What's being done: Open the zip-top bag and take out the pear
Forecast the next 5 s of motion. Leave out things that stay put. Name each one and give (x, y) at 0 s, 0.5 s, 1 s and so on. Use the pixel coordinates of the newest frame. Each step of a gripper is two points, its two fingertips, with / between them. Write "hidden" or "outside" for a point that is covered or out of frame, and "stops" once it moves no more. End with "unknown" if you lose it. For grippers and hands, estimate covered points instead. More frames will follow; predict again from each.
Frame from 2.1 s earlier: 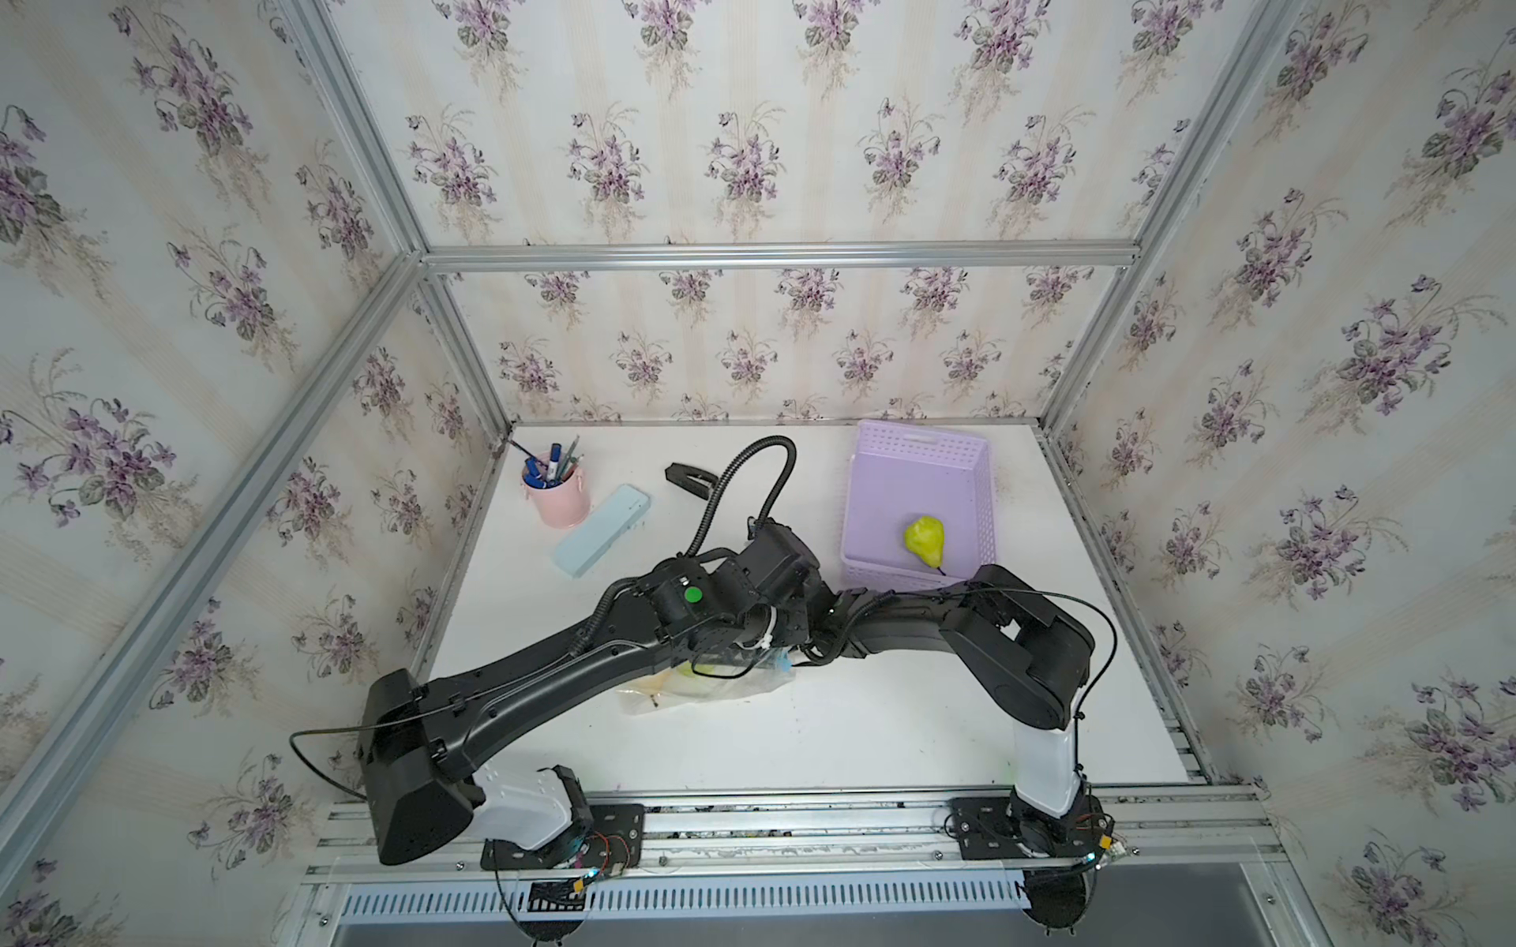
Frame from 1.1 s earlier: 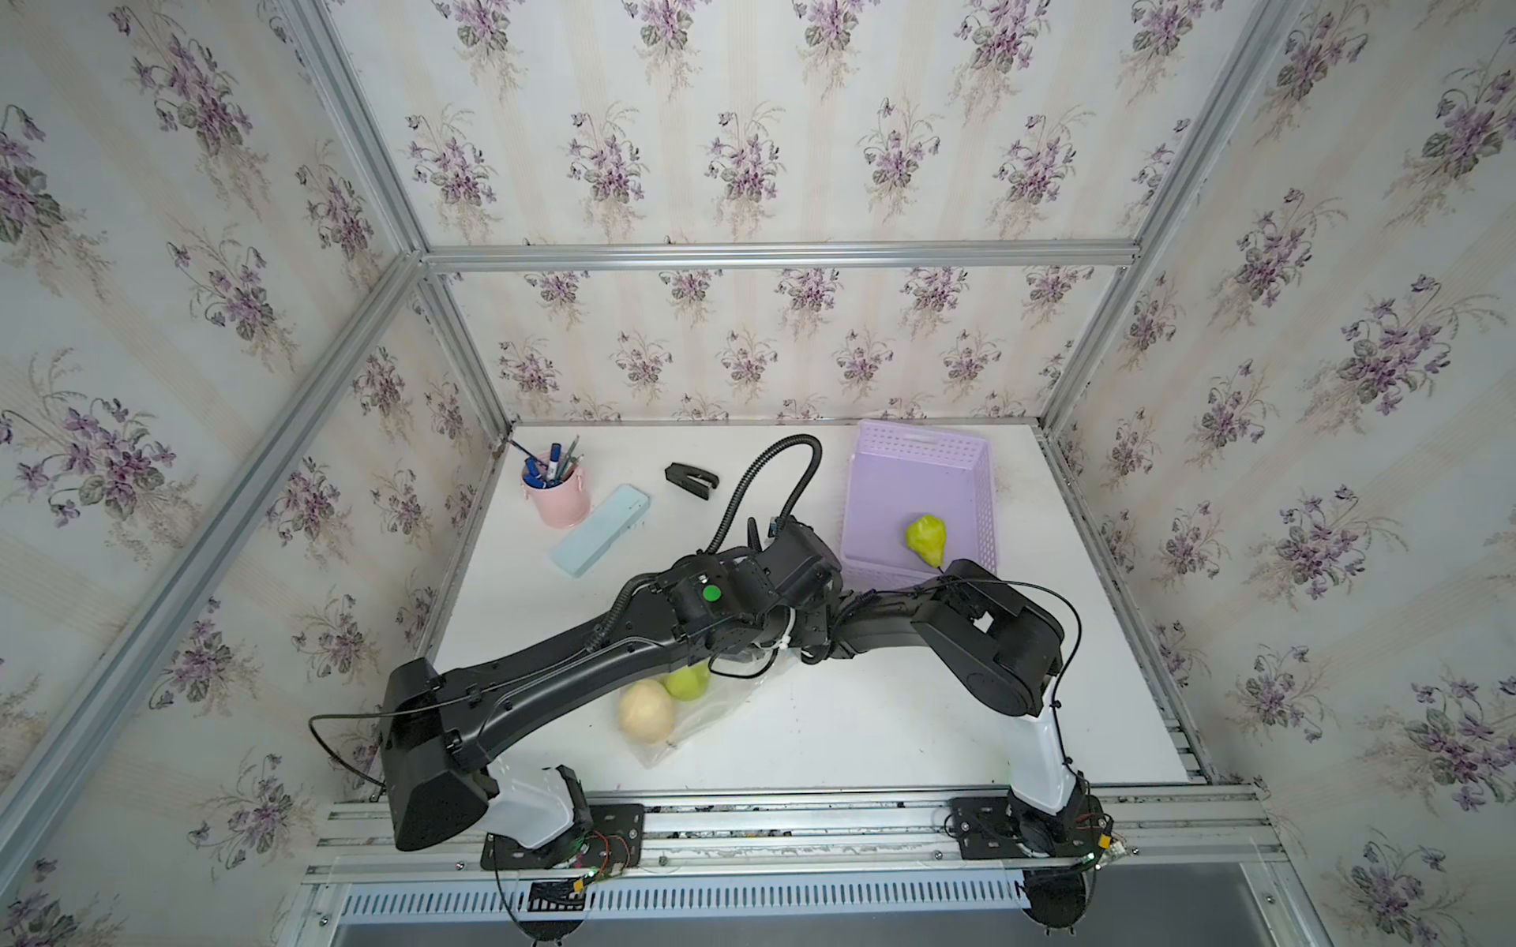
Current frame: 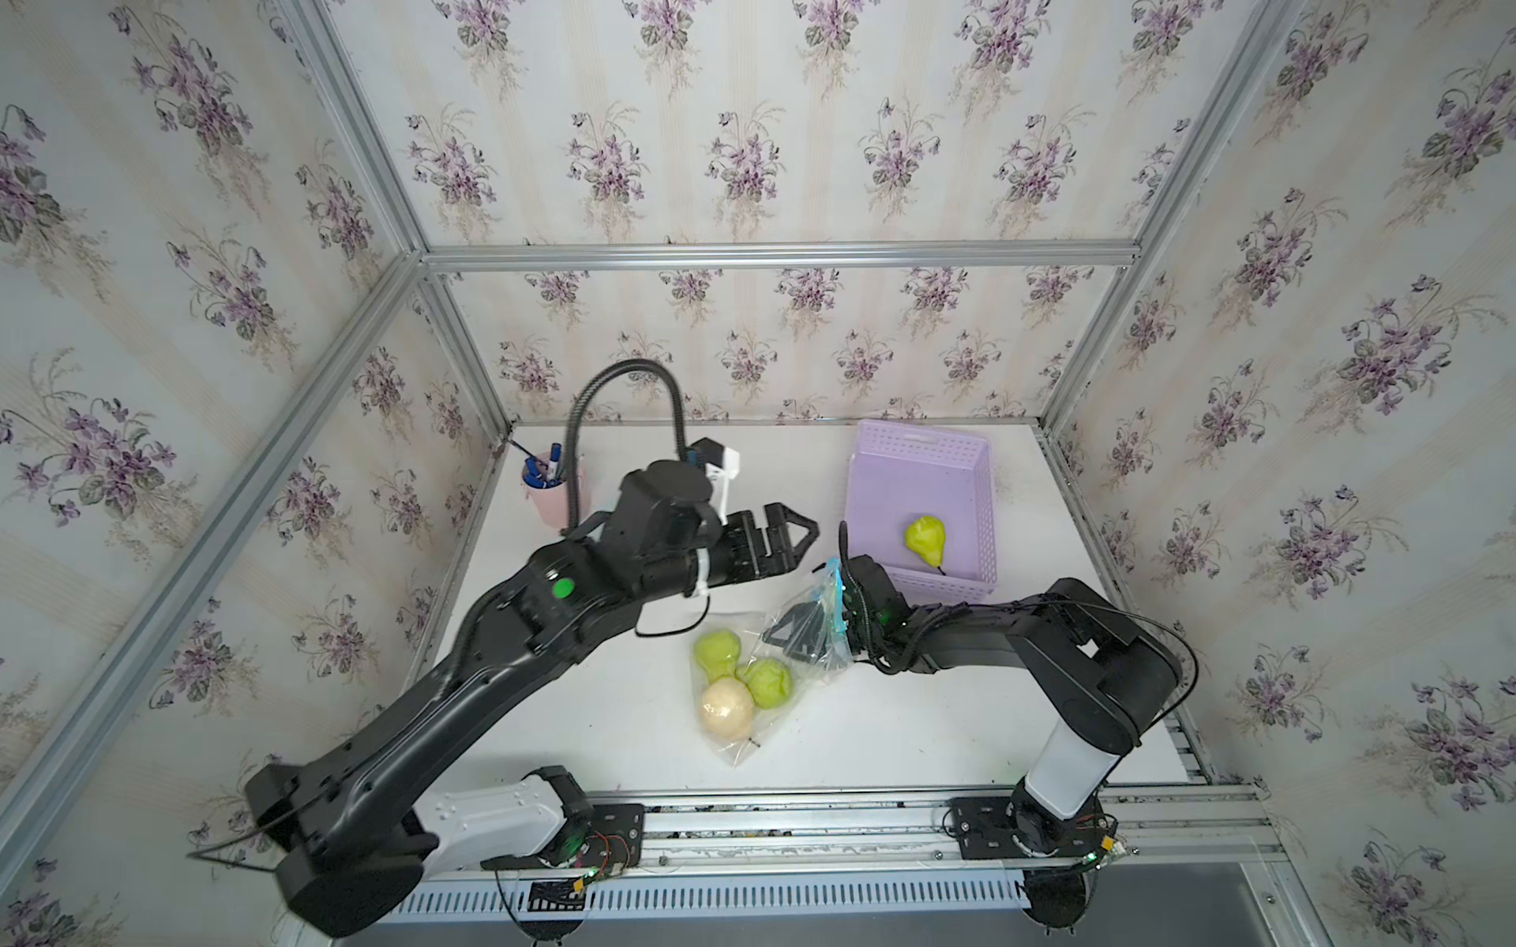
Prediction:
clear zip-top bag with blue seal: (767, 661) (779, 672) (777, 683) (773, 680) (801, 662) (821, 652) (821, 656) (826, 656) (828, 653) (835, 643) (843, 636)
green pear: (767, 682) (772, 694) (776, 708) (779, 685) (806, 652) (828, 640) (831, 650) (835, 647) (835, 644) (840, 633) (851, 623)
green pear: (718, 651) (732, 656) (734, 656) (727, 656) (753, 642) (775, 633) (776, 635) (781, 637) (783, 632) (789, 626) (797, 625)
pale yellow pear: (725, 708) (727, 713) (727, 723) (725, 723) (755, 702) (777, 688) (779, 691) (783, 691) (783, 688) (790, 682) (802, 679)
robot's left gripper: (759, 544)/(816, 529) (680, 670)/(737, 638) (688, 718)/(743, 687) (682, 723)/(733, 691) (675, 715)/(724, 682) (713, 685)/(763, 654) (747, 663)/(759, 656) (735, 658)/(748, 651) (748, 653)/(778, 637) (727, 648)/(731, 646) (722, 657)/(767, 628)
robot's right gripper: (764, 638)/(784, 651) (769, 665)/(797, 672) (763, 703)/(789, 703) (766, 686)/(785, 687) (813, 612)/(831, 617) (820, 636)/(837, 643) (820, 640)/(837, 648) (828, 630)/(844, 639) (829, 633)/(844, 642) (836, 612)/(851, 621) (844, 613)/(860, 624)

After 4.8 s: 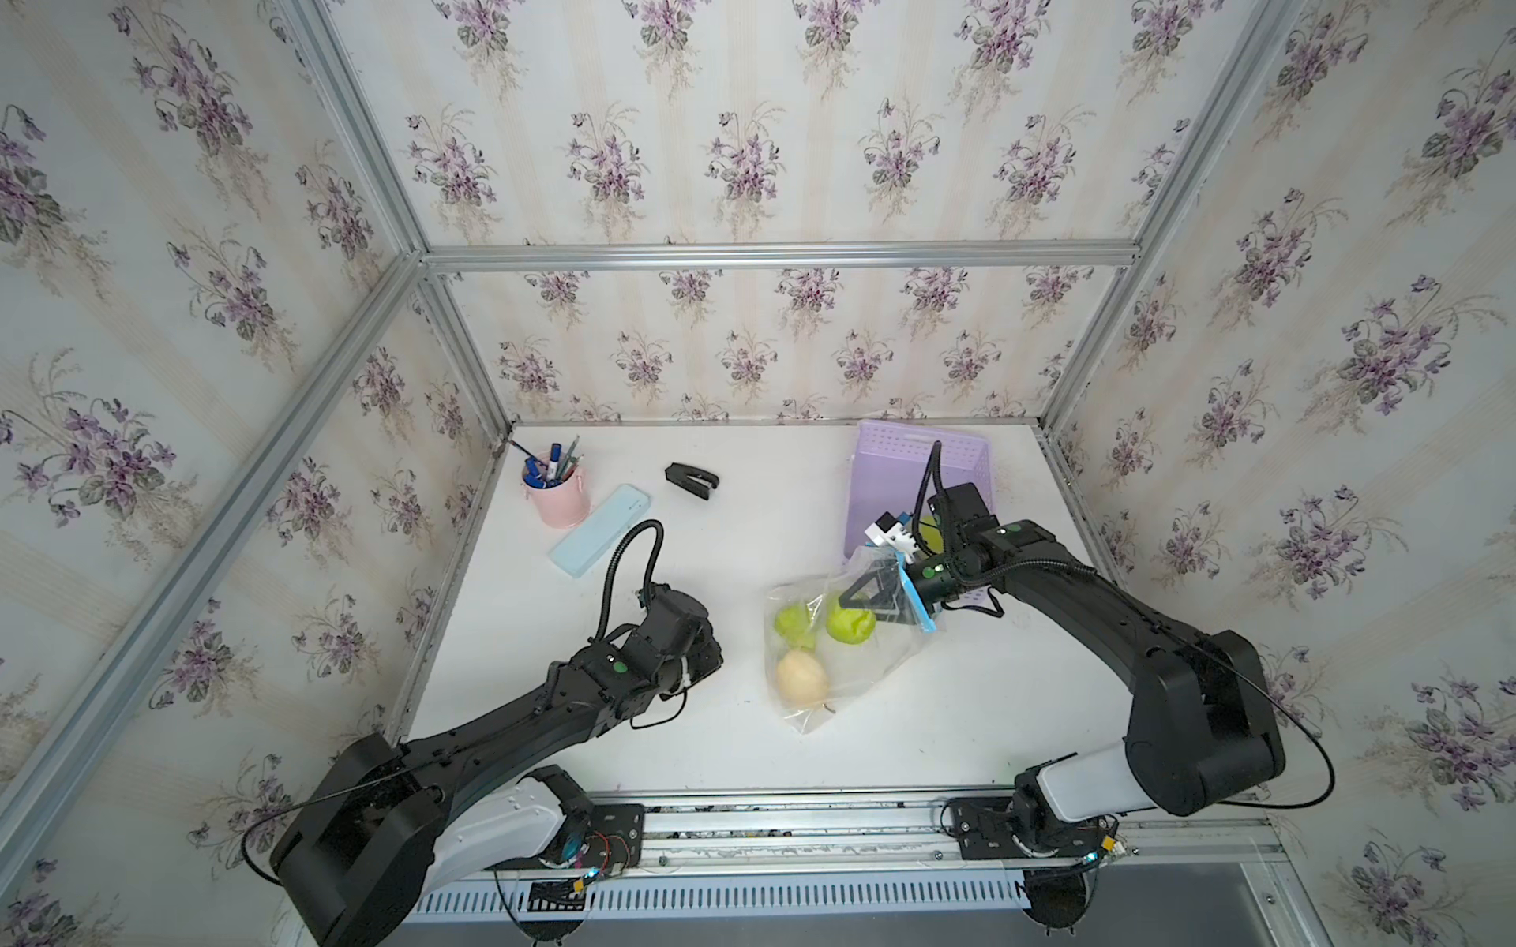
clear zip-top bag with blue seal: (843, 634) (843, 638) (843, 642) (861, 619) (879, 596) (898, 592) (898, 596) (874, 601) (843, 605) (834, 611) (834, 618)
green pear: (850, 620) (852, 627) (853, 634) (882, 598) (912, 561) (936, 547) (933, 565) (933, 566) (936, 555) (933, 523) (927, 490)
green pear: (796, 625) (799, 624) (803, 623) (814, 608) (825, 593) (843, 594) (843, 596) (823, 598) (797, 605) stops
pale yellow pear: (803, 679) (801, 677) (798, 675) (811, 659) (824, 643) (848, 644) (846, 646) (822, 645) (795, 648) (787, 654) (786, 657)
robot's left gripper: (707, 655)/(719, 647) (749, 657)/(791, 632) (775, 636)/(778, 634) (725, 640)/(727, 638) (708, 645)/(710, 643) (722, 645)/(752, 623) (796, 630)/(830, 605) (819, 606)/(820, 605) (762, 617)/(762, 617) stops
robot's right gripper: (843, 603)/(858, 614) (843, 614)/(858, 625) (844, 619)/(859, 630) (858, 595)/(875, 607) (894, 541)/(913, 555) (931, 531)/(955, 545) (924, 550)/(947, 564) (920, 566)/(942, 580) (924, 540)/(946, 554) (962, 468)/(989, 498) (958, 506)/(968, 516)

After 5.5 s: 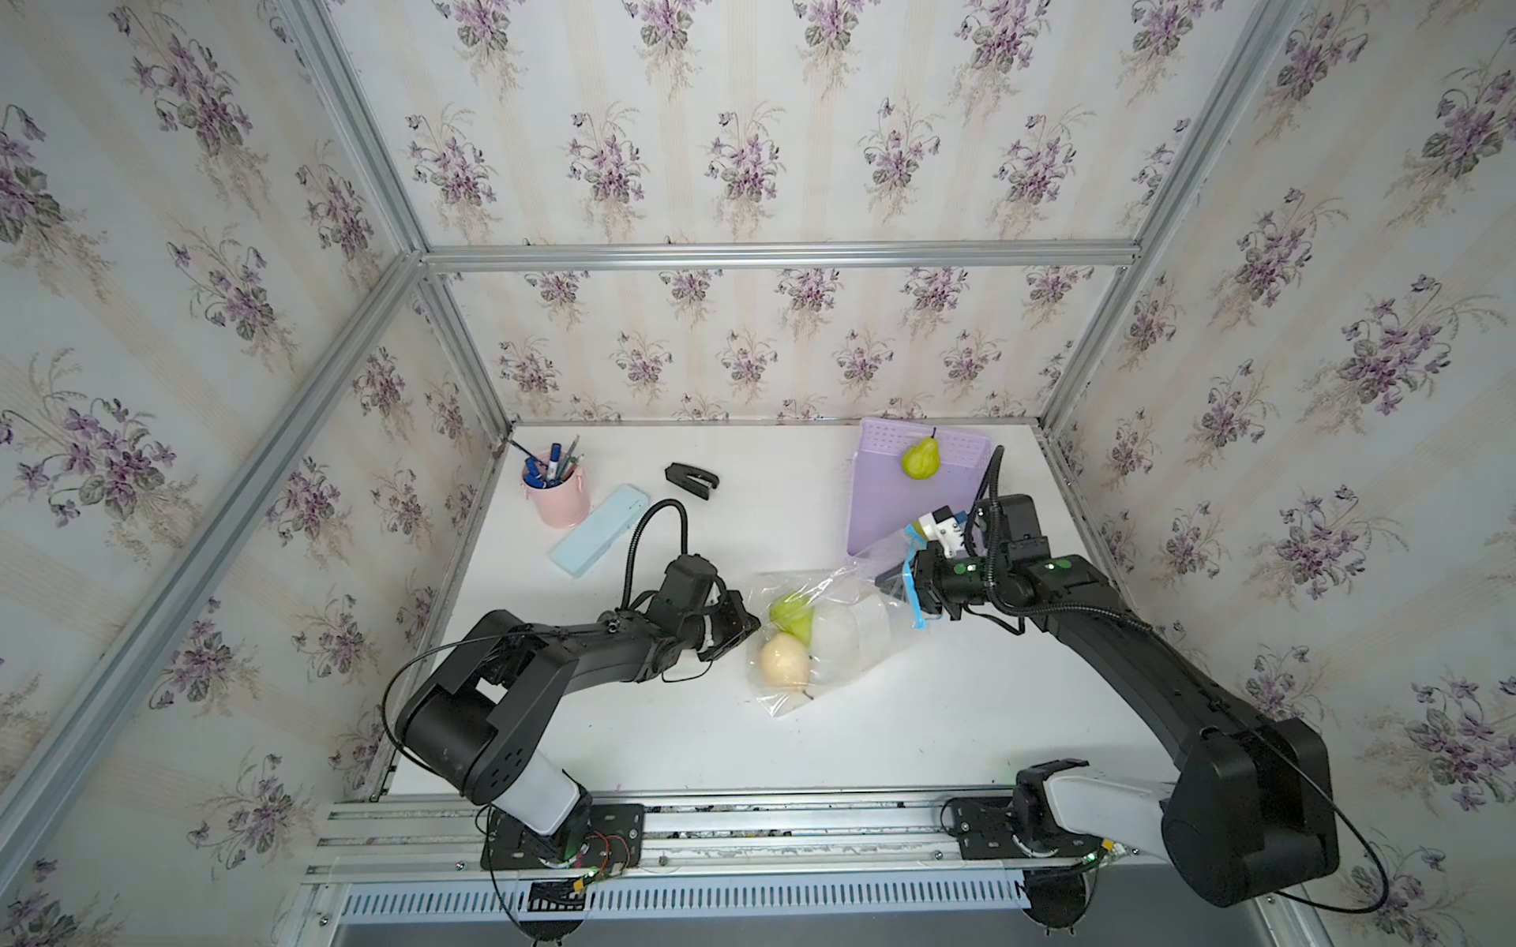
clear zip-top bag with blue seal: (834, 625) (810, 651) (793, 670) (787, 679) (789, 685) (795, 689) (798, 687) (782, 670) (786, 673) (790, 667) (795, 658)
green pear: (791, 616) (789, 630) (775, 642) (770, 648) (770, 651) (772, 651) (775, 644) (753, 632) (756, 635) (762, 634) (772, 630)
pale yellow pear: (784, 661) (765, 672) (746, 684) (739, 690) (746, 695) (761, 702) (770, 703) (760, 694) (772, 698) (786, 692) (799, 683)
robot's left gripper: (759, 625)/(759, 624) (758, 627)/(758, 627) (724, 636)/(748, 613) (661, 720)/(698, 685) (705, 706)/(723, 691) (731, 703)/(741, 696) (748, 691)/(756, 686) (717, 679)/(723, 674) (728, 688)/(734, 683) (733, 689)/(739, 684) (702, 675)/(707, 669)
robot's right gripper: (878, 580)/(883, 586) (839, 654)/(846, 660) (824, 686)/(839, 698) (815, 691)/(827, 701) (795, 702)/(810, 714) (770, 716)/(796, 731) (760, 710)/(786, 725) (771, 681)/(796, 694) (755, 691)/(788, 706) (757, 686)/(779, 696) (796, 652)/(822, 665)

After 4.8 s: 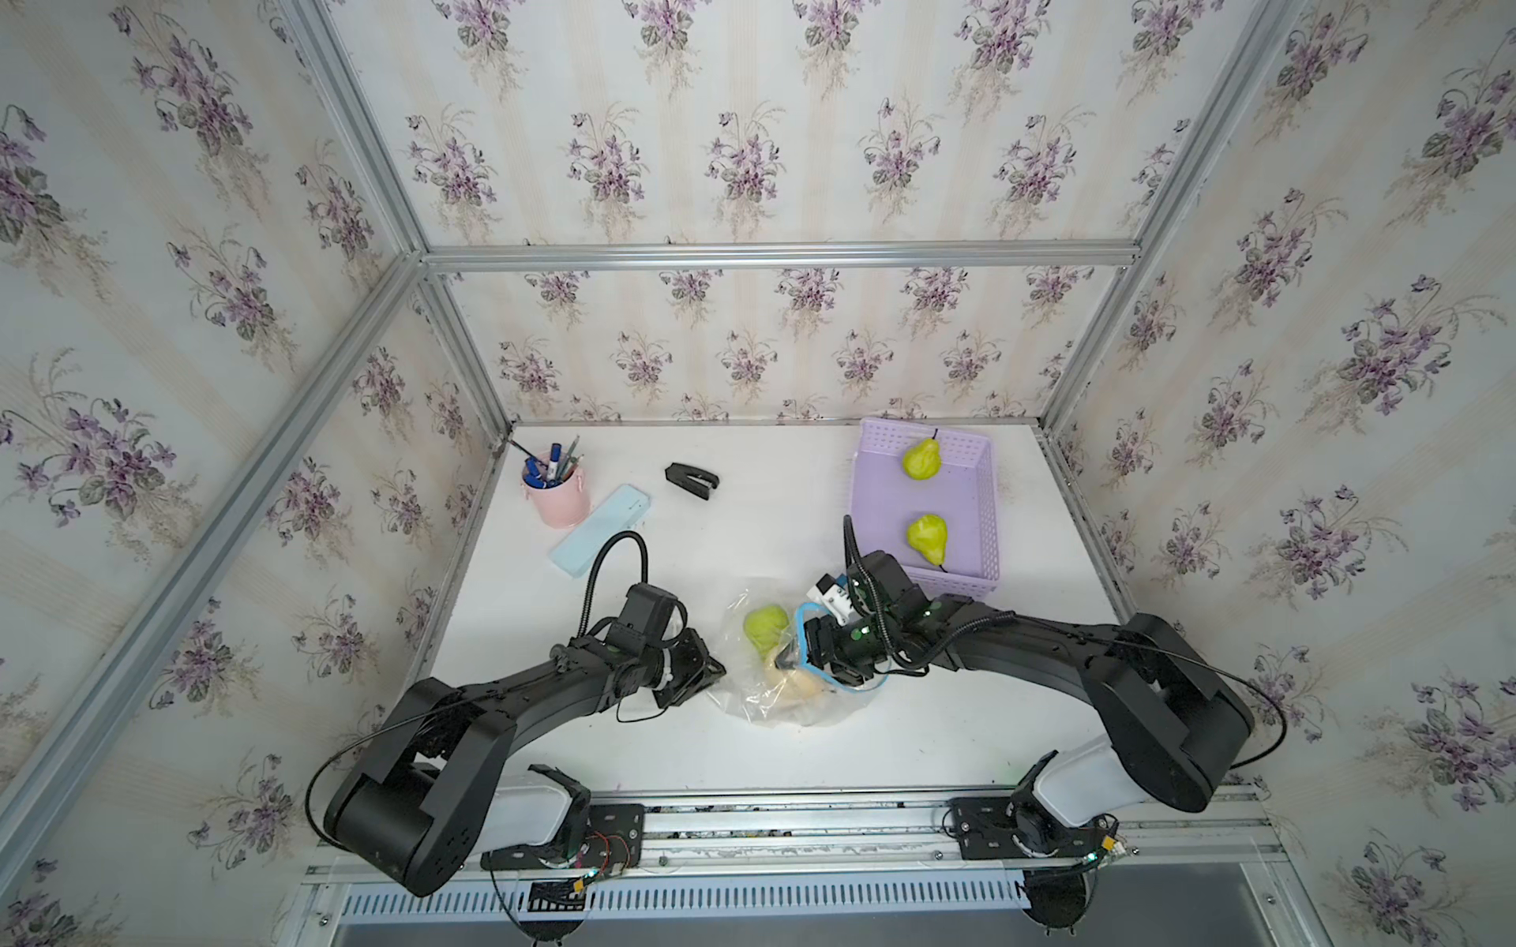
green pear: (767, 630) (779, 630) (784, 631) (788, 632) (786, 634) (784, 631) (784, 624) (784, 609) stops
pale yellow pear: (796, 679) (803, 689) (795, 695) (793, 697) (788, 703) (790, 690) (797, 663) (804, 653) (813, 645) stops
robot's left gripper: (717, 678)/(723, 672) (701, 676)/(706, 671) (713, 670)/(732, 651) (719, 696)/(739, 676) (741, 701)/(757, 688) (758, 697)/(770, 688) (738, 691)/(747, 684) (710, 677)/(718, 669) (723, 657)/(733, 648) (739, 640)/(751, 630) (776, 650)/(788, 643)
robot's right gripper: (779, 664)/(804, 676) (802, 674)/(833, 689) (812, 687)/(839, 702) (808, 692)/(830, 706) (786, 699)/(811, 713) (770, 696)/(796, 711) (782, 685)/(802, 696) (813, 670)/(833, 677) (829, 676)/(849, 682) (830, 669)/(850, 677) (810, 655)/(832, 665)

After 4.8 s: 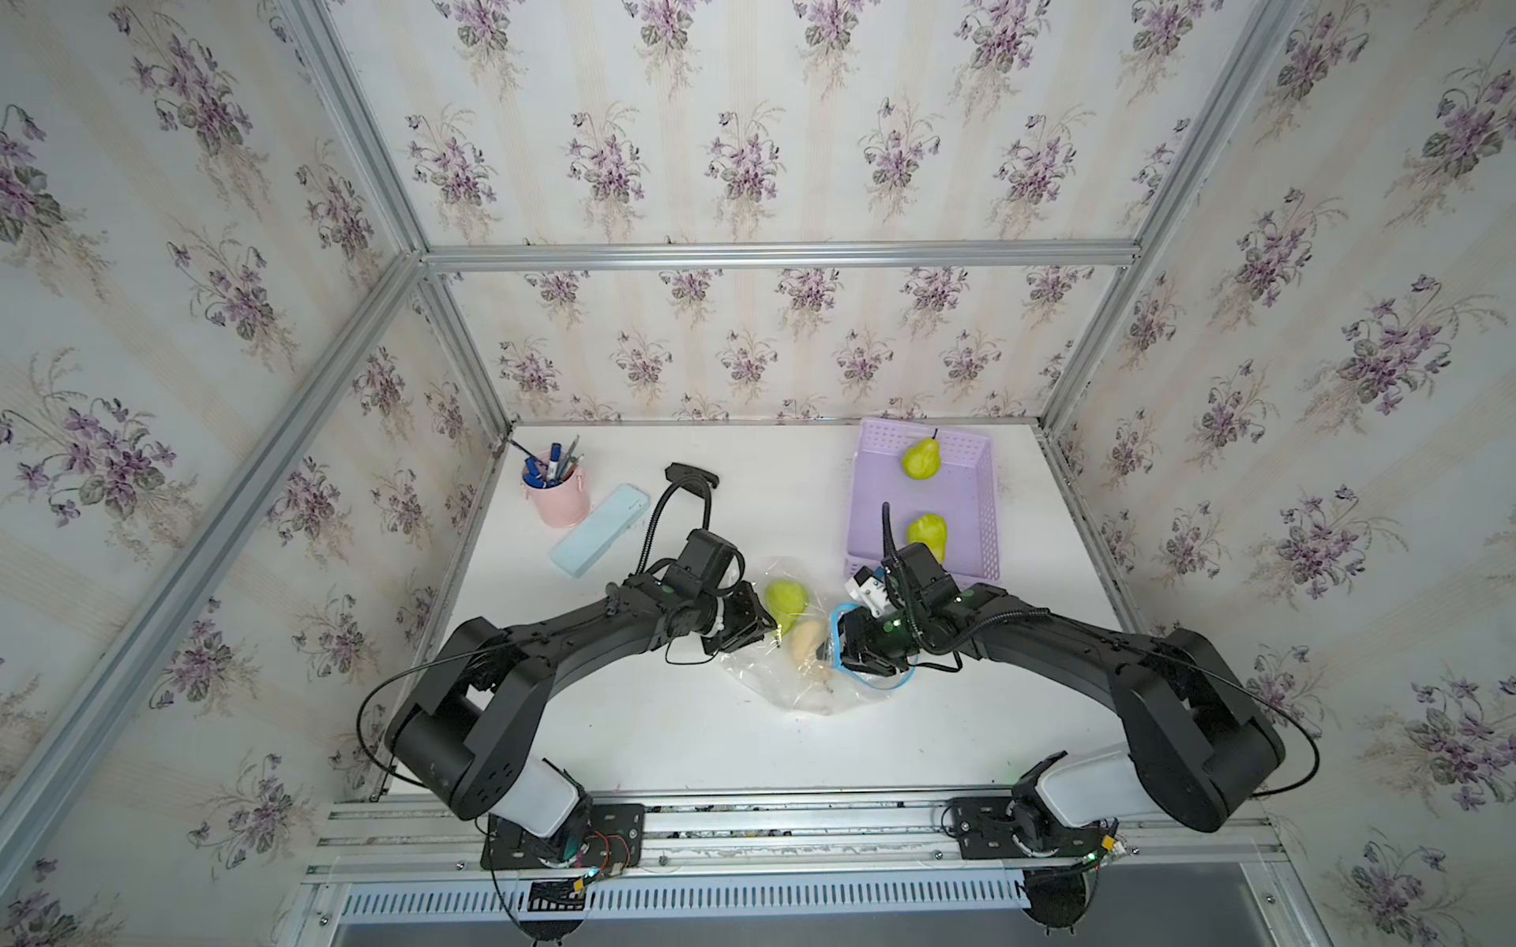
clear zip-top bag with blue seal: (812, 644) (817, 644) (827, 644) (815, 651) (815, 651) (813, 651) (812, 651) (812, 649) (809, 636) (802, 645) (790, 668)
pale yellow pear: (810, 639) (810, 634) (815, 630) (815, 634) (815, 639) (815, 643) (815, 644) (813, 642) (796, 632) (780, 645) (763, 672)
robot's left gripper: (764, 635)/(776, 626) (781, 663)/(794, 656) (786, 643)/(799, 636) (814, 597)/(851, 580) (824, 641)/(879, 644) (850, 625)/(865, 629) (836, 623)/(886, 635) (830, 622)/(863, 636) (857, 598)/(858, 598) (860, 614)/(861, 615) (883, 616)/(884, 616)
robot's right gripper: (819, 655)/(839, 664) (799, 657)/(829, 671) (825, 639)/(852, 653) (844, 673)/(861, 682) (841, 669)/(858, 678) (839, 668)/(854, 680) (831, 648)/(846, 662) (833, 649)/(847, 664) (830, 646)/(842, 662) (808, 626)/(819, 644) (774, 633)/(792, 657)

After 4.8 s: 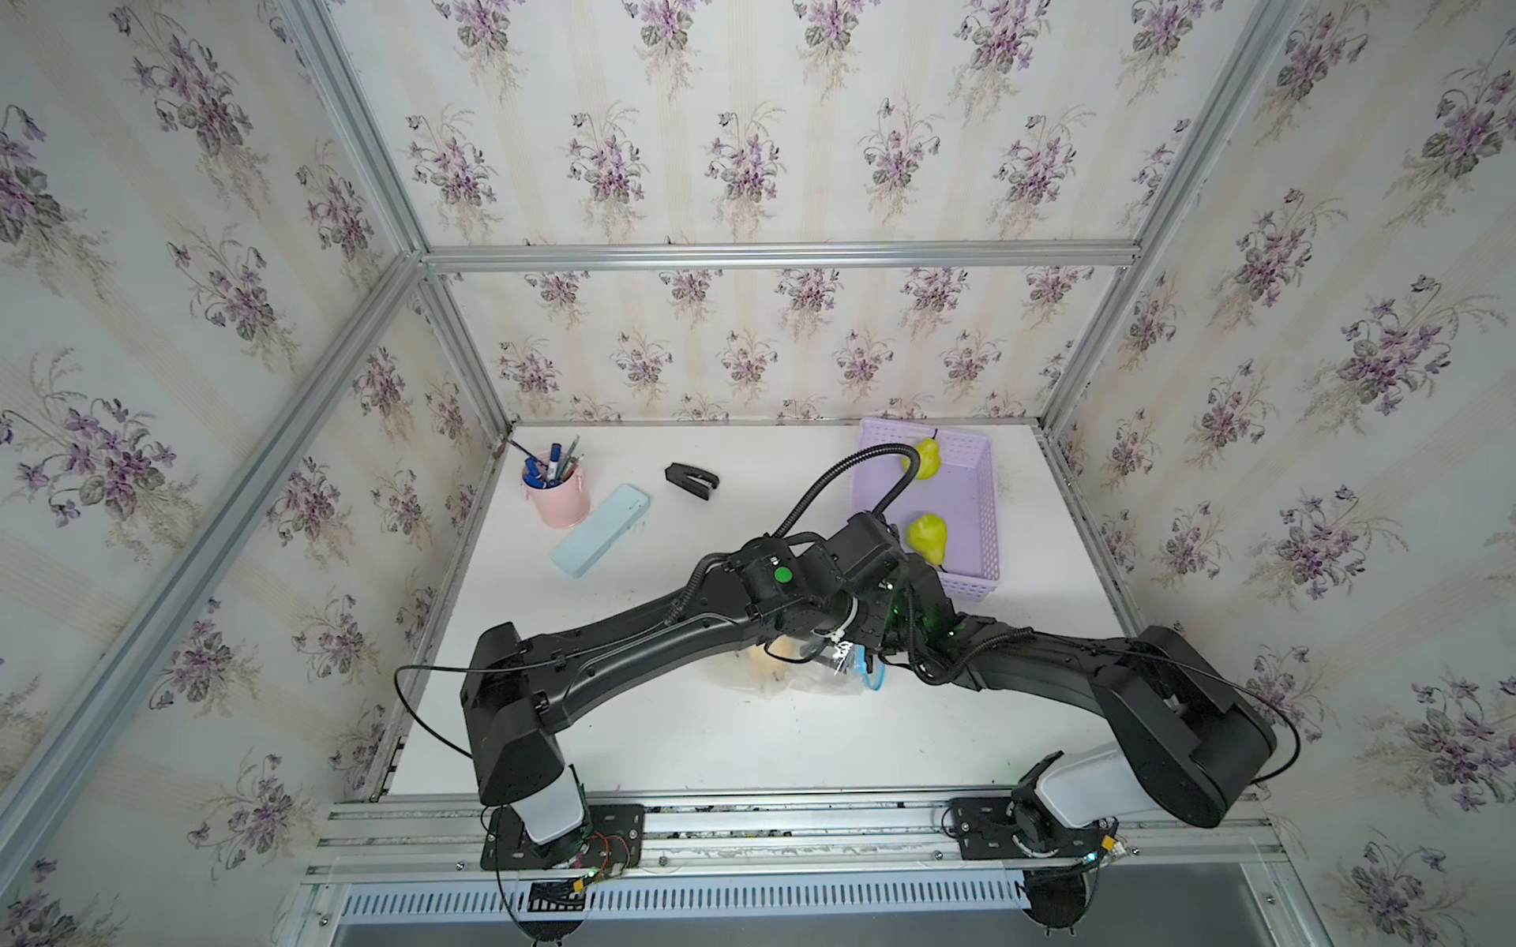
clear zip-top bag with blue seal: (798, 651) (777, 694) (763, 670) (771, 637) (777, 624) (781, 628) (764, 632) stops
green pear: hidden (708, 684) (694, 668) hidden hidden (739, 586) (741, 589) (745, 593) (739, 598) (724, 593) (730, 585)
pale yellow pear: (770, 653) (753, 701) (737, 691) (727, 644) hidden (748, 627) (746, 636) (753, 655) (779, 638) (846, 562) (906, 491)
robot's left gripper: (875, 618)/(876, 618) (868, 623)/(869, 624) (853, 587)/(854, 587) (875, 592)/(875, 592) (835, 618)/(858, 616) (716, 553)/(771, 531) (723, 626)/(762, 613) (743, 625)/(749, 623) (740, 632)/(745, 630) (722, 627)/(725, 626) (735, 598)/(736, 597)
robot's right gripper: (788, 632)/(801, 651) (765, 666)/(788, 688) (746, 688)/(770, 705) (725, 648)/(734, 668) (744, 624)/(761, 651) (754, 627)/(774, 656) (746, 627)/(767, 656) (742, 629)/(761, 658) (766, 624)/(778, 647) (866, 535)/(885, 558) (912, 453)/(938, 489)

